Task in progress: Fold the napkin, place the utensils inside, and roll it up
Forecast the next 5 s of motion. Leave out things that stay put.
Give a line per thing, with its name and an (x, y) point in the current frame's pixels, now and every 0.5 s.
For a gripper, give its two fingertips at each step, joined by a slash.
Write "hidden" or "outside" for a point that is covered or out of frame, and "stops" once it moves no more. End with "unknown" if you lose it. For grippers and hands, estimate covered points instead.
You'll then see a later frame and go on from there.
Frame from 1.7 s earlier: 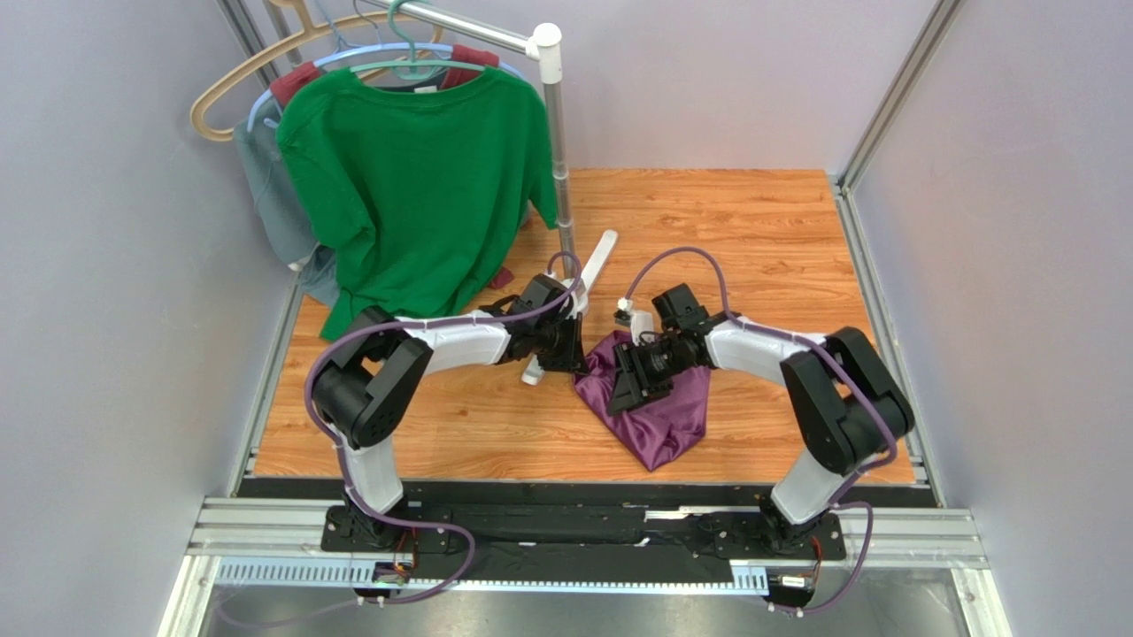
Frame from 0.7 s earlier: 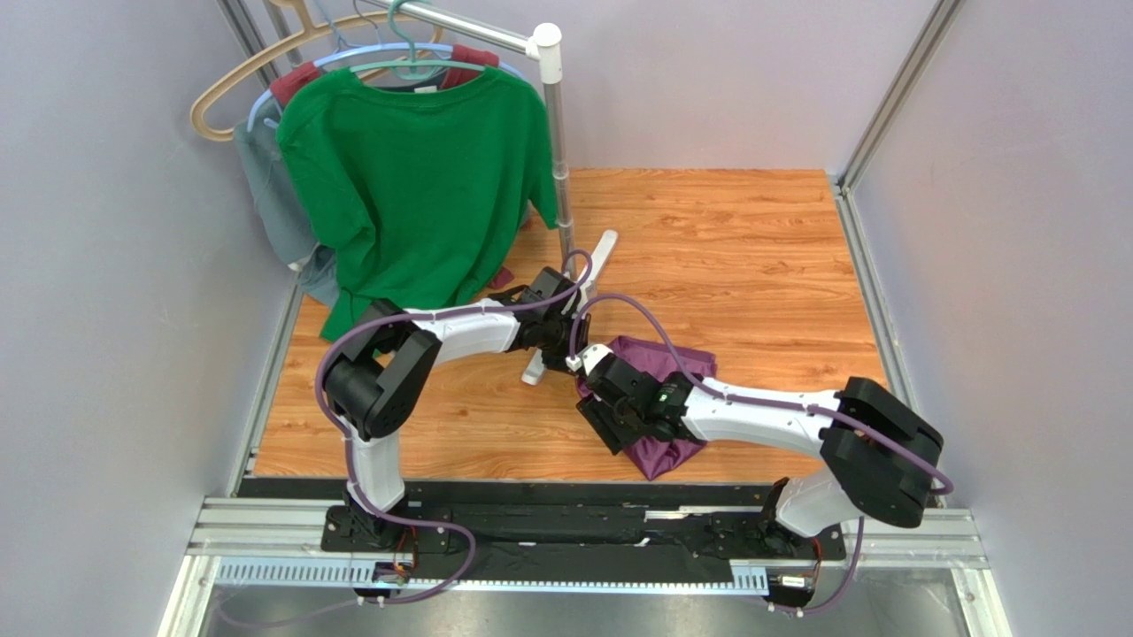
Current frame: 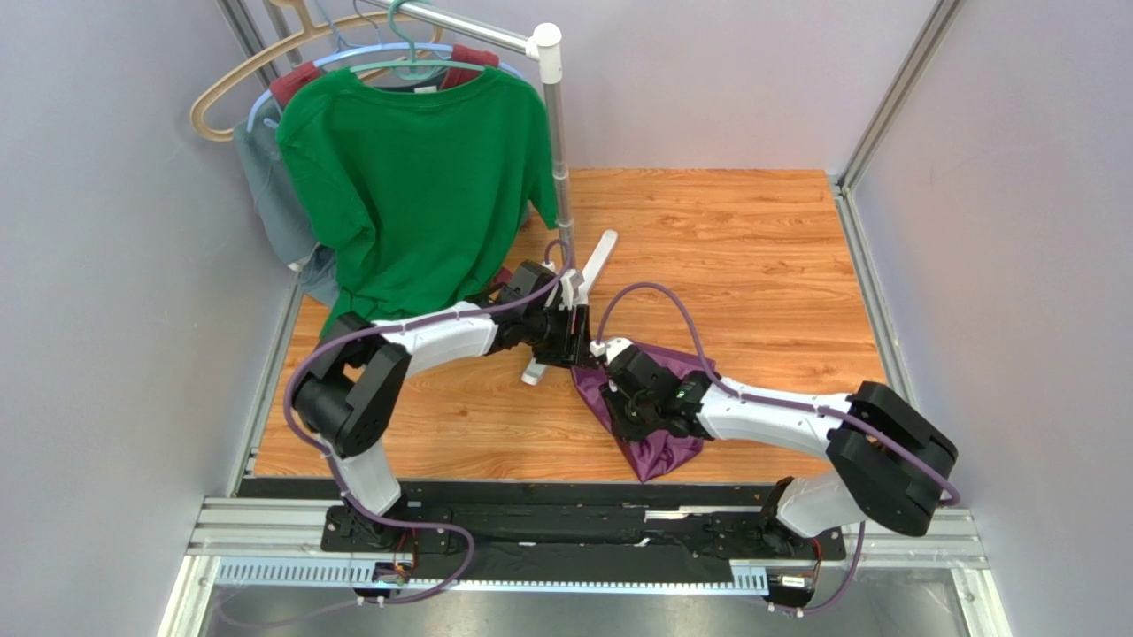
robot's left gripper: (575, 366)/(597, 367) (563, 362)/(588, 364) (574, 358)/(598, 360) (589, 361)/(603, 363) (601, 371)/(604, 371) (604, 371)/(606, 371) (604, 372)/(606, 372) (604, 372)/(606, 372) (604, 372)/(607, 372) (587, 363)/(610, 366) (570, 359)/(600, 363)
robot's right gripper: (616, 432)/(620, 429) (611, 435)/(615, 434) (621, 429)/(624, 430) (622, 428)/(625, 428) (622, 427)/(625, 428) (623, 416)/(638, 419) (623, 436)/(648, 427) (632, 461)/(658, 449) (646, 460)/(652, 458) (637, 459)/(640, 459) (636, 458)/(639, 458)

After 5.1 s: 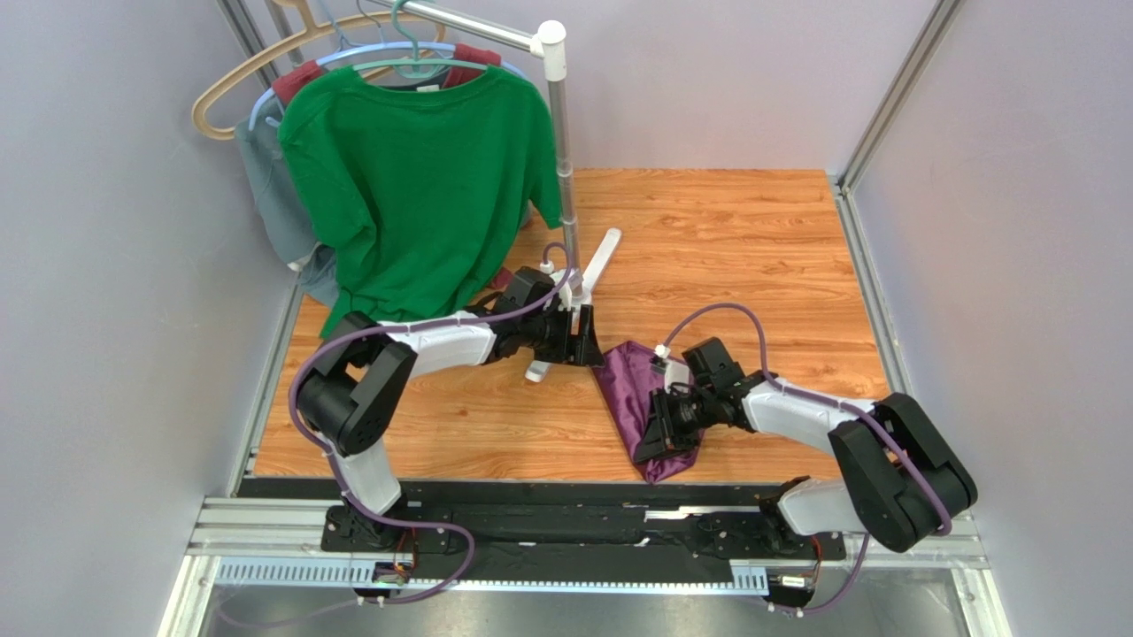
robot's left gripper: (574, 359)/(603, 362) (590, 357)/(616, 357) (606, 362)/(609, 362) (603, 365)/(603, 365) (597, 370)/(597, 370) (596, 370)/(596, 370) (589, 365)/(600, 365) (576, 354)/(598, 356) (583, 351)/(601, 355) (596, 359)/(606, 362) (604, 371)/(604, 371)
robot's right gripper: (635, 459)/(638, 459) (632, 459)/(634, 459) (632, 459)/(634, 459) (627, 422)/(649, 419) (600, 434)/(625, 416) (600, 437)/(623, 420) (616, 425)/(619, 423) (611, 427)/(614, 426) (617, 425)/(619, 426) stops

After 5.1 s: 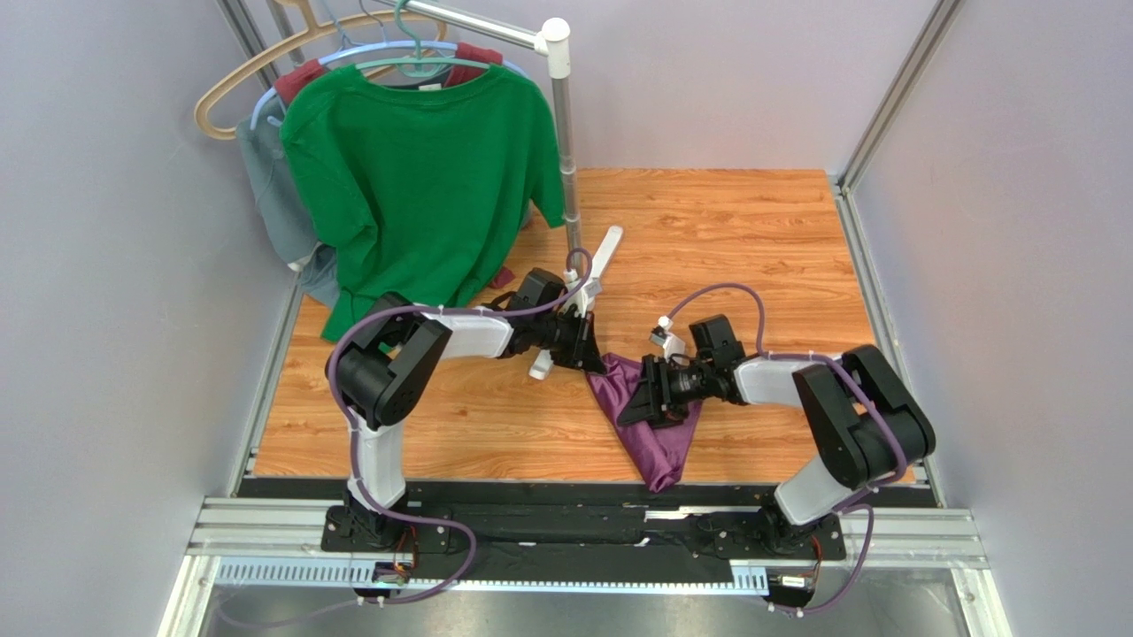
robot's left gripper: (604, 371)/(604, 371) (604, 371)/(604, 371) (604, 371)/(604, 371) (604, 371)/(604, 371) (603, 370)/(604, 370) (587, 336)/(609, 341) (572, 355)/(594, 360) (583, 363)/(601, 366) (600, 370)/(600, 370) (594, 375)/(594, 375) (592, 377)/(592, 377)
robot's right gripper: (618, 419)/(631, 424) (629, 402)/(653, 399) (610, 434)/(637, 421) (615, 436)/(642, 422) (623, 435)/(641, 427) (614, 433)/(620, 431) (619, 436)/(623, 436) (620, 439)/(624, 439) (620, 438)/(627, 439) (604, 414)/(626, 405) (599, 443)/(622, 429)

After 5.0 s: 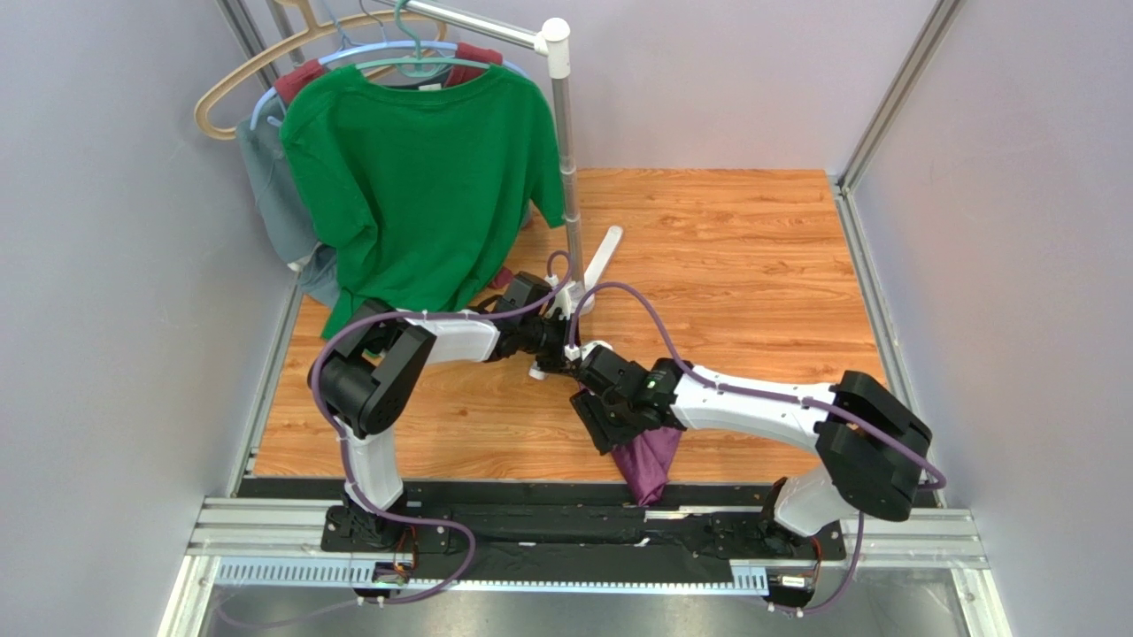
robot's left gripper: (592, 377)/(592, 377) (593, 374)/(593, 374) (581, 364)/(595, 363) (572, 347)/(589, 349) (573, 358)/(589, 361) (586, 374)/(597, 377) (592, 379)/(592, 379) (588, 380)/(588, 380) (588, 381)/(588, 381) (582, 375)/(596, 377) (569, 358)/(587, 362)

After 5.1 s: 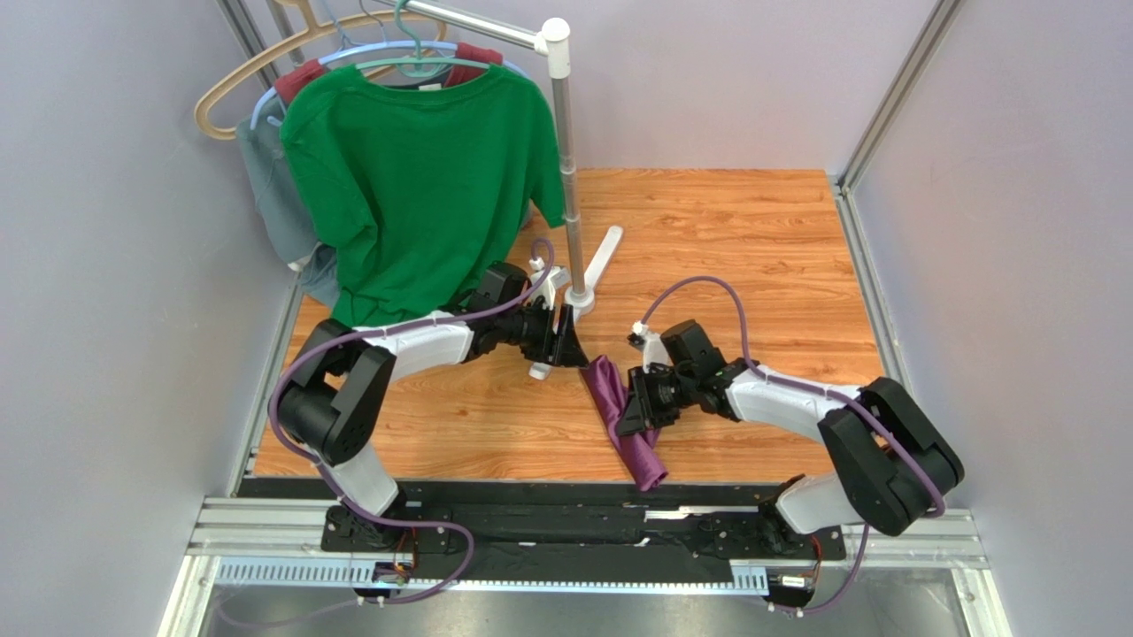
robot's left gripper: (570, 359)/(588, 364) (585, 361)/(602, 366) (601, 367)/(608, 369) (608, 372)/(608, 372) (607, 374)/(607, 374) (607, 374)/(607, 374) (607, 374)/(607, 374) (602, 371)/(613, 374) (568, 351)/(592, 353) (561, 355)/(584, 359) (578, 369)/(600, 374)
robot's right gripper: (617, 430)/(620, 429) (619, 428)/(621, 428) (619, 428)/(621, 428) (622, 404)/(637, 404) (602, 418)/(622, 409) (607, 430)/(627, 420) (607, 431)/(629, 420) (625, 425)/(631, 422) (600, 430)/(604, 427) (601, 427)/(605, 426) (610, 425)/(612, 425)

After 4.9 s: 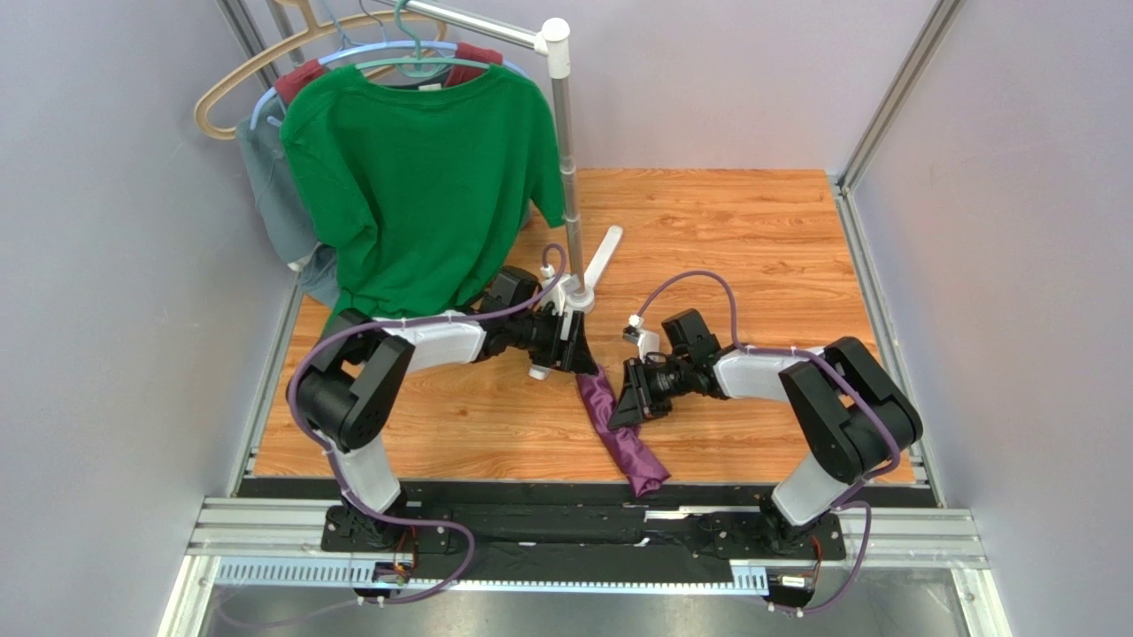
robot's left gripper: (576, 367)/(598, 372) (597, 378)/(597, 378) (597, 376)/(597, 376) (596, 378)/(596, 378) (596, 378)/(597, 378) (576, 356)/(599, 358) (566, 358)/(588, 361) (579, 364)/(595, 367) (596, 376)/(596, 376) stops
robot's right gripper: (609, 424)/(612, 424) (609, 423)/(619, 422) (585, 408)/(606, 395) (598, 437)/(618, 422) (608, 430)/(617, 423) (599, 427)/(605, 424) (607, 423)/(612, 422) (609, 421)/(613, 421) (609, 418)/(624, 415) (594, 423)/(614, 410) (604, 439)/(624, 422)

